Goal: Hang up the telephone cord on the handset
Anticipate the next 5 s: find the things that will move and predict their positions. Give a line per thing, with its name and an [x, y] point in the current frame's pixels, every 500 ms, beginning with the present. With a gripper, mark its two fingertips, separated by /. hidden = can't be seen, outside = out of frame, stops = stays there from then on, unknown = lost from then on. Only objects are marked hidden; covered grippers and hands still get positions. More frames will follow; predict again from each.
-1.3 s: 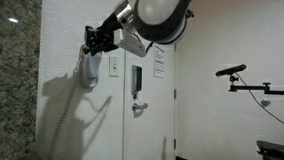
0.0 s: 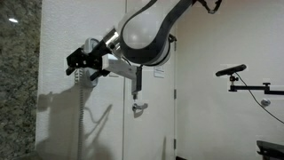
gripper: [91, 78]/[70, 73] [100, 66]/[82, 61] [101, 66]/[83, 60] [101, 66]/[83, 60] [101, 66]/[83, 60] [101, 66]/[83, 60] [101, 66]/[83, 60] [102, 74]/[83, 70] [101, 86]/[82, 85] [95, 96]/[75, 96] [91, 99]/[69, 99]

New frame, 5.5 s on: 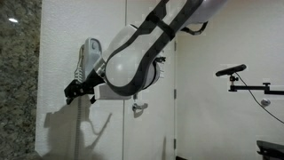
white coiled telephone cord: [79, 108] [75, 108] [74, 109] [65, 110] [59, 111] [70, 110] [80, 109] [87, 108] [92, 106] [90, 103] [88, 100]
gripper: [91, 101]/[70, 102] [88, 106]/[65, 108] [78, 105]/[56, 106] [68, 109]/[60, 110] [61, 112]/[58, 112] [63, 106]/[59, 107] [84, 89]/[81, 90] [95, 84]/[92, 85] [95, 84]/[92, 85] [90, 66]/[87, 67] [91, 63]/[88, 63]

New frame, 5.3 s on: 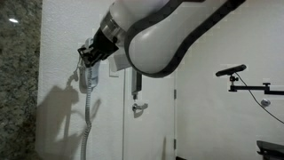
white coiled telephone cord: [87, 100] [85, 94] [93, 90] [94, 91] [94, 89] [96, 85] [98, 86] [98, 86] [98, 86] [99, 88] [99, 93]
gripper: [91, 63]/[88, 64] [90, 46]/[87, 46] [99, 35]/[96, 35] [101, 36]/[98, 36] [99, 32]/[96, 32] [102, 23]/[100, 23] [106, 27]/[103, 27] [105, 27]/[103, 27] [107, 26]/[105, 26] [110, 33]/[108, 33] [108, 42]/[105, 43]

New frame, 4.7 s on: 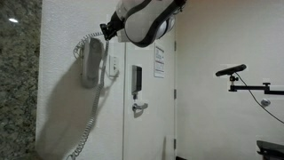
white coiled telephone cord: [99, 90] [100, 94] [102, 97] [101, 98] [100, 98] stops
gripper: [109, 38]/[106, 38] [107, 46]/[105, 46] [110, 54]/[107, 54] [118, 57]/[107, 59] [117, 59]/[103, 61] [115, 61]/[102, 61] [114, 61]/[101, 62] [115, 65]/[103, 67] [120, 77]/[111, 84] [126, 67]/[120, 75] [135, 52]/[130, 58]

